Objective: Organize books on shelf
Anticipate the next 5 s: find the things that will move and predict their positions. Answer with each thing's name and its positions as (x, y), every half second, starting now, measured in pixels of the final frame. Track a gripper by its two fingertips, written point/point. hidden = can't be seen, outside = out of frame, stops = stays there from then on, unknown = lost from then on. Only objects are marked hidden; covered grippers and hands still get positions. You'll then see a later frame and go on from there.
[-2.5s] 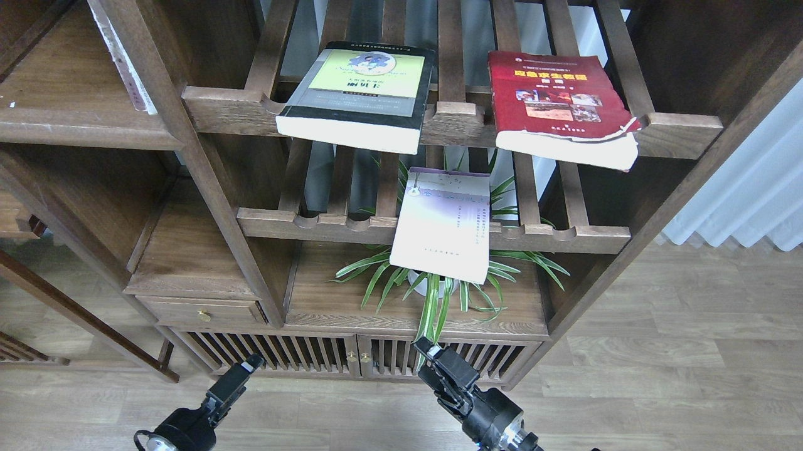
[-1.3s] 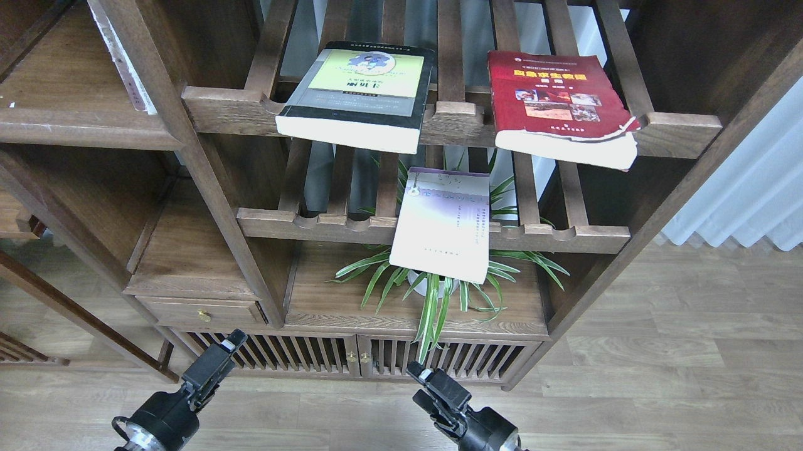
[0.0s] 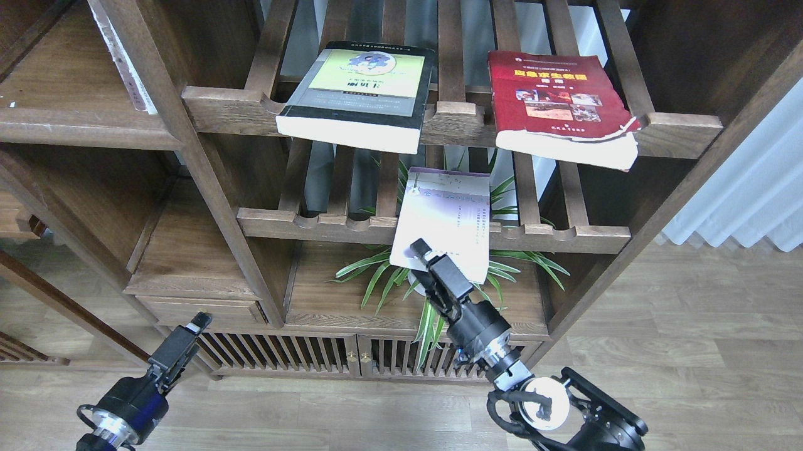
pale lavender book: (443, 224) (433, 233) (417, 247) (400, 277) (365, 331) (348, 357) (349, 365) (352, 368) (355, 373) (333, 374) (307, 372)
robot's left gripper: (189, 313)/(235, 345) (183, 311)/(229, 342) (167, 309)/(214, 339) (166, 301)/(214, 330) (228, 317)/(274, 346) (273, 315)/(319, 343) (306, 314)/(351, 343) (326, 326)/(357, 347) (329, 338)/(341, 347) (323, 353)/(326, 356) (300, 351)/(303, 354)
robot's right gripper: (436, 243)/(391, 275) (454, 221)/(424, 235) (442, 235)/(440, 236) (394, 322)/(392, 323) (365, 361)/(363, 363) (350, 383)/(349, 385) (348, 393)/(346, 396) (348, 397)/(346, 400) (348, 399)/(346, 402) (350, 398)/(348, 401) (380, 372)/(347, 416)

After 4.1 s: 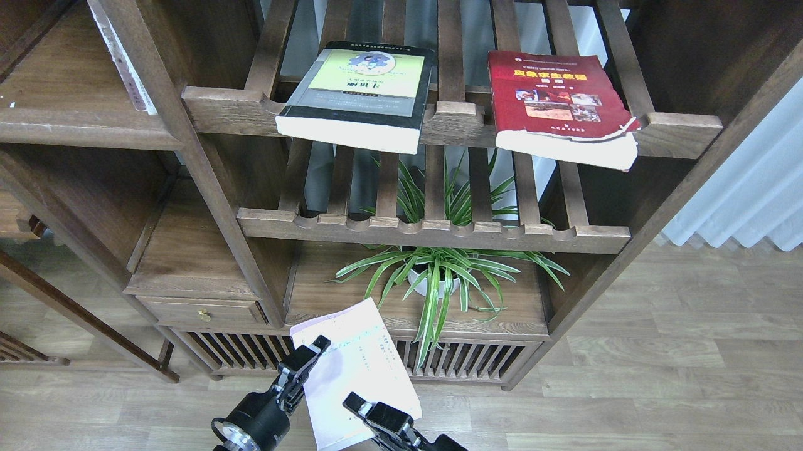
pale lavender book: (355, 376) (329, 374) (302, 372) (235, 364) hidden hidden hidden hidden (21, 2) (72, 15) (80, 43)
robot's left gripper: (332, 341)/(340, 347) (314, 355)/(317, 358) (299, 353)/(302, 355) (193, 326)/(197, 329) outside outside outside outside outside outside outside
robot's right gripper: (348, 402)/(346, 405) (355, 390)/(353, 393) (380, 372)/(345, 422) (385, 373)/(351, 423) (393, 383)/(359, 432) (394, 387)/(361, 435) (394, 388)/(360, 437) (394, 388)/(361, 436) stops

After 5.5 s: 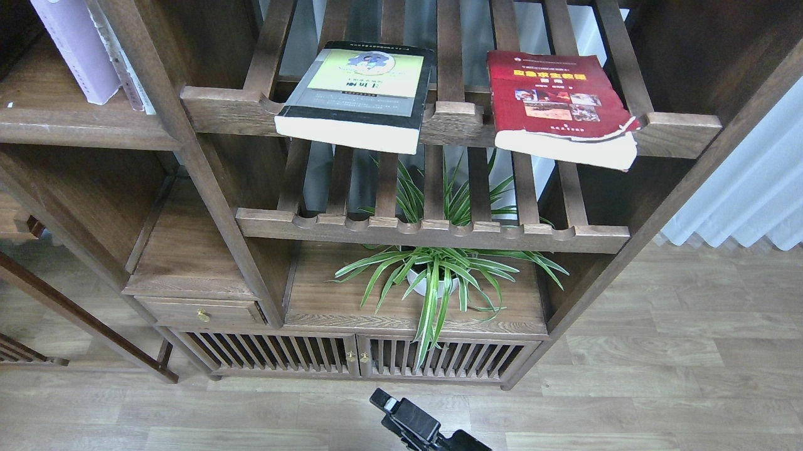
red paperback book: (561, 109) (561, 109) (561, 109) (561, 109) (561, 109) (561, 109) (561, 109) (561, 109) (561, 109) (560, 109) (549, 125)
robot's left gripper: outside outside outside outside/(45, 157) outside/(69, 223) outside/(66, 229) outside/(63, 226) outside/(61, 225) outside/(60, 224) outside/(56, 222) outside/(53, 223)
robot's right gripper: (398, 383)/(364, 430) (412, 363)/(374, 405) (405, 348)/(365, 390) (418, 319)/(375, 357) (446, 238)/(395, 271) (517, 141)/(456, 170) (571, 115)/(505, 143) (618, 109)/(549, 136) (624, 110)/(557, 136) (616, 105)/(564, 126) (591, 118)/(587, 119)

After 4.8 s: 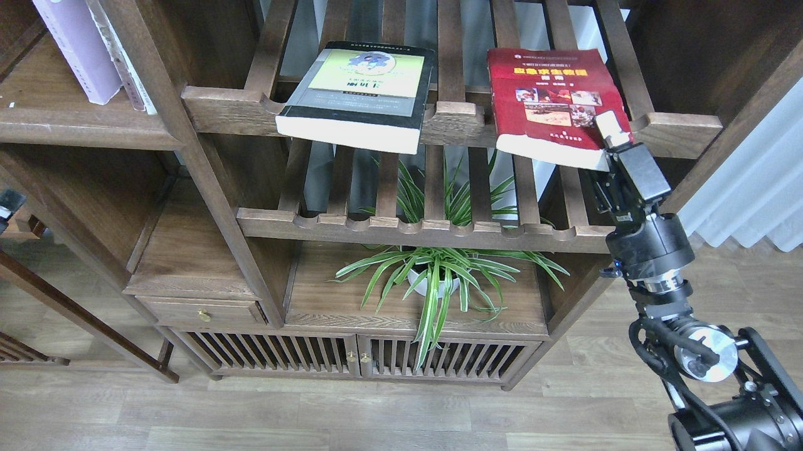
red paperback book: (558, 108) (540, 142) (522, 177) (470, 220) (413, 287) (370, 335) (338, 361) (332, 364) stops
robot's left gripper: outside/(55, 222) outside/(53, 225) (46, 220)/(109, 260) (123, 268)/(174, 306) (166, 289)/(213, 326) (209, 309)/(256, 343) (272, 319)/(316, 351) (307, 315)/(344, 340) (320, 325)/(358, 353) (289, 342)/(332, 378) (298, 335)/(340, 367)
robot's right gripper: (600, 111)/(578, 120) (577, 136)/(574, 137) (536, 215)/(533, 216) (489, 261)/(486, 262) (451, 296)/(449, 298) (397, 354)/(394, 356) (357, 379)/(355, 382) (351, 388)/(348, 391) stops

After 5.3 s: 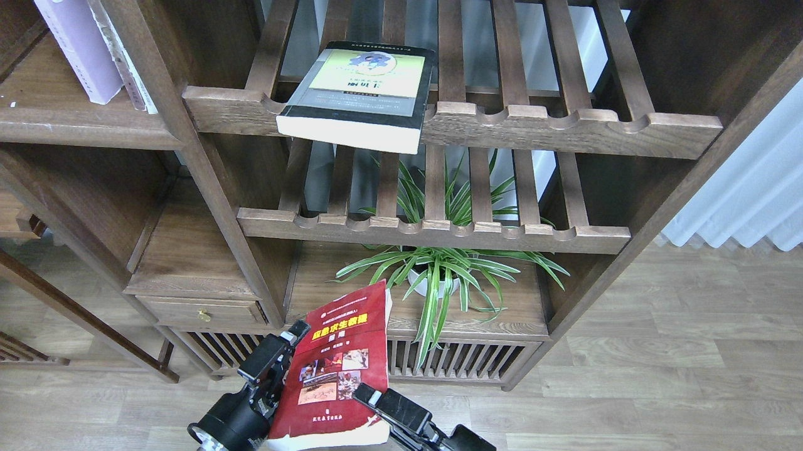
red paperback book: (334, 370) (325, 371) (309, 382) (305, 391) (307, 392) (307, 386) (297, 391) (298, 395) (300, 394) (284, 375) (254, 349)
robot's left gripper: (301, 326)/(344, 355) (295, 340)/(338, 374) (260, 356)/(303, 394) (275, 355)/(317, 390) (275, 352)/(315, 388) (249, 368)/(290, 408) (263, 362)/(305, 403) (282, 364)/(312, 392) (280, 377)/(284, 381) (266, 373)/(270, 377) (254, 351)/(257, 355)
robot's right gripper: (351, 390)/(349, 393) (351, 390)/(350, 391) (330, 405)/(329, 407) (328, 420)/(327, 422) (329, 427)/(328, 429) (327, 412)/(326, 414) (317, 427)/(317, 429) (316, 433)/(316, 435) (326, 421)/(325, 423) (347, 394)/(346, 396) (363, 369)/(341, 419)

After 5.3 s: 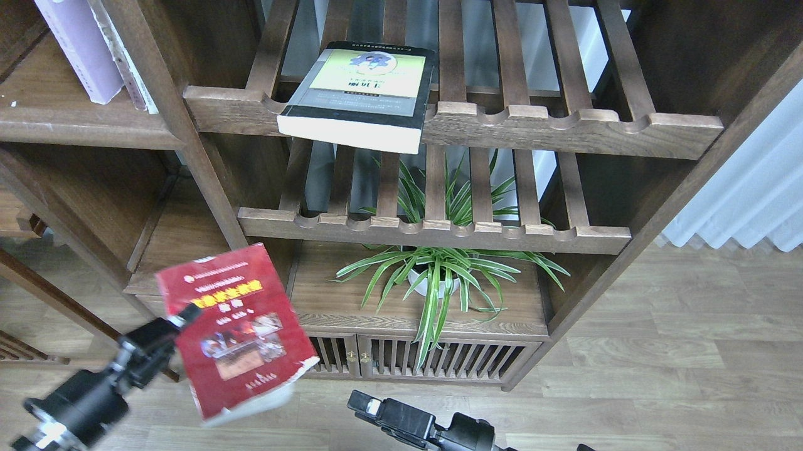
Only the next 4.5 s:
red paperback book: (236, 333) (102, 182) (27, 117) (6, 117) (9, 35) (9, 4) hidden hidden (18, 0) hidden
robot's left gripper: (193, 297)/(197, 301) (70, 188)/(77, 193) outside outside outside outside outside outside outside outside
robot's right gripper: (371, 374)/(346, 431) (379, 377)/(354, 432) (376, 388)/(351, 444) stops

